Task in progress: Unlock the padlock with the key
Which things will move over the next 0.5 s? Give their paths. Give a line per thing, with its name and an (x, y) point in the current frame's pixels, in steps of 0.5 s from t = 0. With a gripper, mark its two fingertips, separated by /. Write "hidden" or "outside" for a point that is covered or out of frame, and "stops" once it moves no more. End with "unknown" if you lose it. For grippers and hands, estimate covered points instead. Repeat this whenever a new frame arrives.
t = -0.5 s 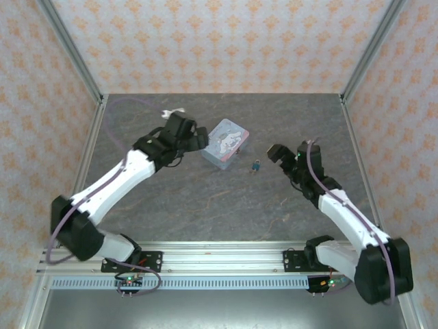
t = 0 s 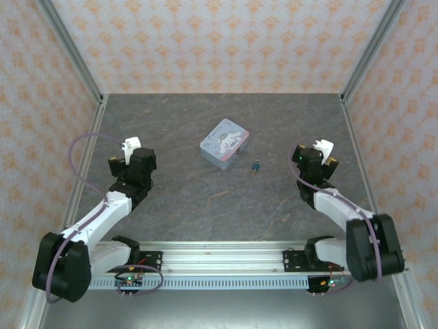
robot's left gripper: (117, 158)/(143, 152) (126, 161)/(150, 157)

